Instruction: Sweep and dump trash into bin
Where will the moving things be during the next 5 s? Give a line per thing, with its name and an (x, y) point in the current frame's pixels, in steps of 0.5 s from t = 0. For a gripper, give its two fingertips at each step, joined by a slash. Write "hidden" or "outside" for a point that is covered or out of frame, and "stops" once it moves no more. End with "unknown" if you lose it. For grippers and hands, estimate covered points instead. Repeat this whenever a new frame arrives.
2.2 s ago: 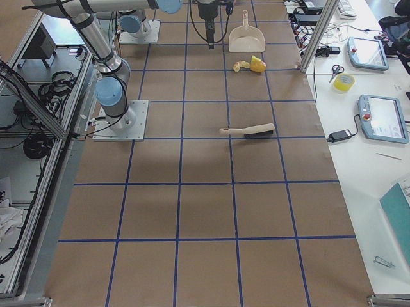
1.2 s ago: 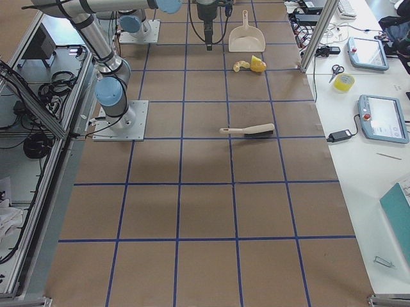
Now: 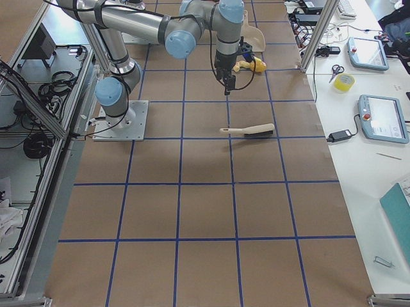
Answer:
beige hand brush with black bristles: (251, 130) (251, 130) (251, 130) (251, 130) (251, 130) (251, 130) (251, 130) (249, 129) (252, 126) (256, 113) (254, 97)
robot's left gripper: outside outside/(230, 2) (245, 2)/(233, 5) (246, 8)/(234, 11) (247, 10)/(234, 13) (250, 12)/(237, 14) (252, 17)/(240, 18) (252, 19)/(240, 20) (250, 20)/(240, 21) (248, 21)/(241, 22) (246, 22)/(242, 22)
robot's right gripper: (219, 79)/(226, 93) (231, 102)/(239, 116) (236, 115)/(244, 130) (235, 121)/(241, 136) (231, 123)/(236, 137) (229, 126)/(234, 138) (229, 128)/(233, 139) (229, 132)/(231, 136) (231, 128)/(232, 132) (236, 114)/(237, 117) (234, 95)/(234, 99)

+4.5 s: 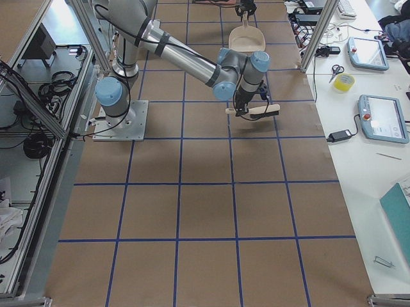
beige hand brush with black bristles: (257, 111) (254, 95) (251, 85) (249, 76) (249, 70) (248, 63) (246, 54) (245, 48) (243, 42) (239, 42) (232, 49)
orange-brown bread roll: hidden (258, 67) (258, 67) (258, 66) (258, 64) (258, 60) (257, 50) (257, 47) (256, 44) stops
yellow sponge piece: hidden (256, 60) (256, 60) (256, 60) (256, 59) (255, 56) (252, 46) hidden hidden hidden (246, 38)
robot's right gripper: (236, 112)/(237, 116) (234, 94)/(234, 97) (230, 81)/(230, 85) (231, 75)/(231, 78) (231, 69)/(231, 72) (230, 61)/(230, 65) (228, 53)/(228, 55) (226, 44)/(225, 47) (225, 37)/(224, 40) (222, 34)/(222, 37) (215, 39)/(214, 41)

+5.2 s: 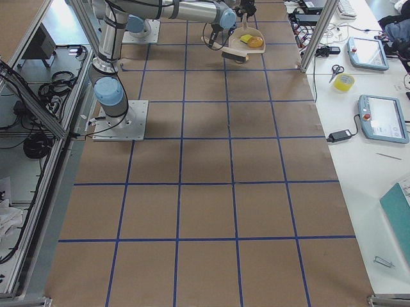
beige hand brush with black bristles: (229, 53) (229, 53) (229, 54) (234, 51) (239, 47) (241, 42) (237, 39) (234, 37) (241, 43) (245, 66) (250, 88)
small croissant: (240, 58) hidden hidden hidden hidden (241, 45) (241, 45) (241, 45) hidden hidden hidden
robot's left gripper: (246, 22)/(241, 22) (246, 22)/(241, 22) (246, 22)/(241, 22) (246, 22)/(241, 22) (246, 22)/(241, 22) (246, 22)/(241, 22) (246, 22)/(241, 22) (246, 22)/(241, 22) (246, 22)/(242, 22) (247, 14)/(242, 15) outside
robot's right gripper: (211, 44)/(210, 47) (207, 49)/(206, 52) (211, 48)/(209, 51) (218, 46)/(217, 49) (223, 40)/(222, 43) (225, 34)/(223, 37) (221, 29)/(220, 32) (217, 29)/(216, 32) (221, 36)/(220, 39) (225, 56)/(224, 59) (230, 82)/(230, 86)

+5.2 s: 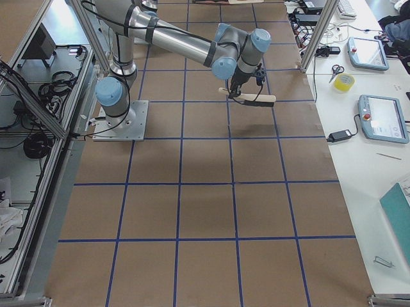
beige hand brush with black bristles: (252, 98) (252, 109) (252, 120) (252, 126) (252, 127) (252, 128) (251, 129) stops
robot's right gripper: (230, 95)/(230, 99) (229, 115)/(229, 119) (229, 121)/(230, 125) (231, 125)/(231, 129) (230, 126)/(231, 130) (232, 127)/(232, 131) (234, 119)/(236, 133) (233, 102)/(234, 117) (231, 73)/(232, 87) (228, 54)/(230, 66) (225, 50)/(227, 63)

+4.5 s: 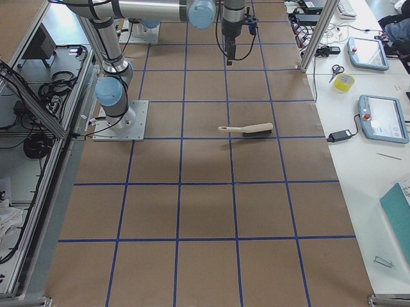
robot's right gripper: (227, 53)/(229, 65) (225, 51)/(227, 63) (223, 47)/(225, 59) (222, 44)/(224, 57) (221, 42)/(223, 54) (220, 41)/(223, 54) (219, 43)/(221, 55) stops

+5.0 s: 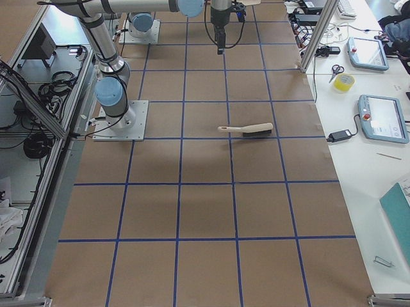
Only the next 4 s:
beige dustpan: (246, 0) (247, 14) (248, 28) (246, 35) stops
robot's left gripper: outside (238, 1)/(233, 2) (243, 14)/(238, 15) (245, 22)/(240, 22) (244, 21)/(239, 21) (246, 20)/(238, 20) (252, 16)/(239, 20) (247, 16)/(237, 22) (233, 3)/(227, 10)

